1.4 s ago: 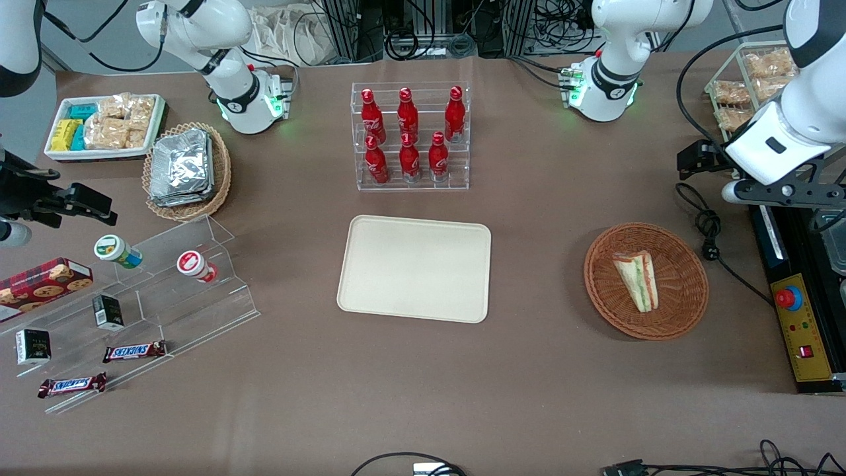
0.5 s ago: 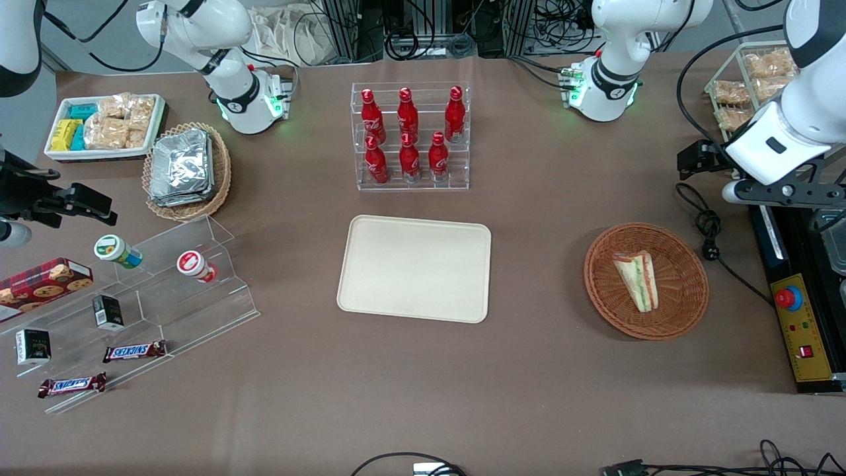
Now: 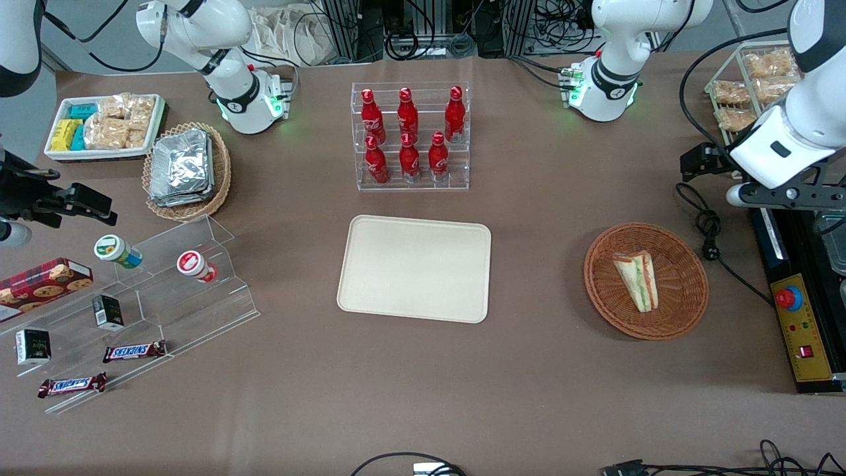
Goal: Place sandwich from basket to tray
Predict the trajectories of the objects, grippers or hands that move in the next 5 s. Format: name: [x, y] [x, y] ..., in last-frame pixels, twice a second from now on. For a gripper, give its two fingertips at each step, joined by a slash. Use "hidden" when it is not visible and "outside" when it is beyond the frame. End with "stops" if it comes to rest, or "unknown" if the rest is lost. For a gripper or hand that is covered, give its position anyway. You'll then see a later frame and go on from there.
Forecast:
wrapped triangular sandwich: [637, 280] [637, 280] [637, 280] [637, 280] [637, 280] [637, 280] [637, 280] [641, 278] [642, 269] [625, 258] hidden
gripper: [687, 177]/[741, 179] [674, 198]/[725, 199] [652, 228]/[698, 223] [642, 254]/[683, 249] [630, 273]/[668, 267] [619, 282]/[655, 277] [616, 280]/[648, 276] [630, 278]/[639, 277] [646, 266]/[655, 265] [602, 256]/[610, 256] [540, 251]/[547, 253]

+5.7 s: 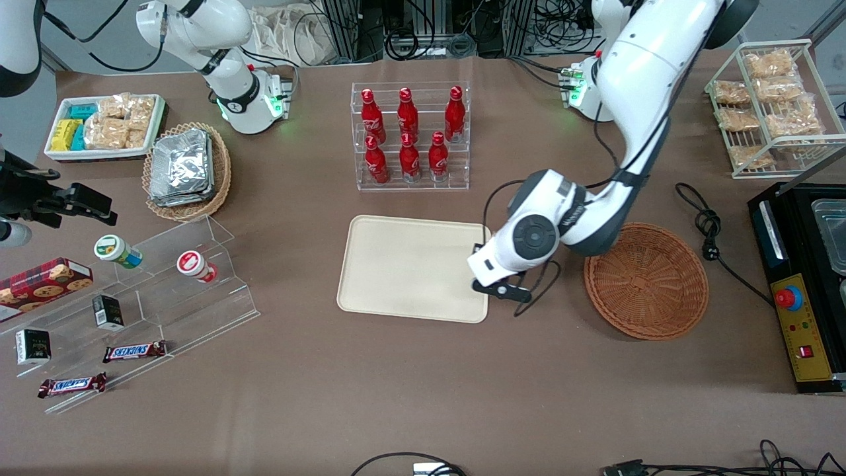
gripper: [491, 260]/[498, 262] [462, 256]/[468, 258] [455, 262]/[475, 267] [486, 260]/[527, 266] [581, 220]/[631, 225] [669, 194]/[726, 195] [670, 179]/[726, 180] [684, 177]/[739, 182] [690, 170]/[746, 174] [688, 176]/[744, 181] [684, 178]/[739, 184]

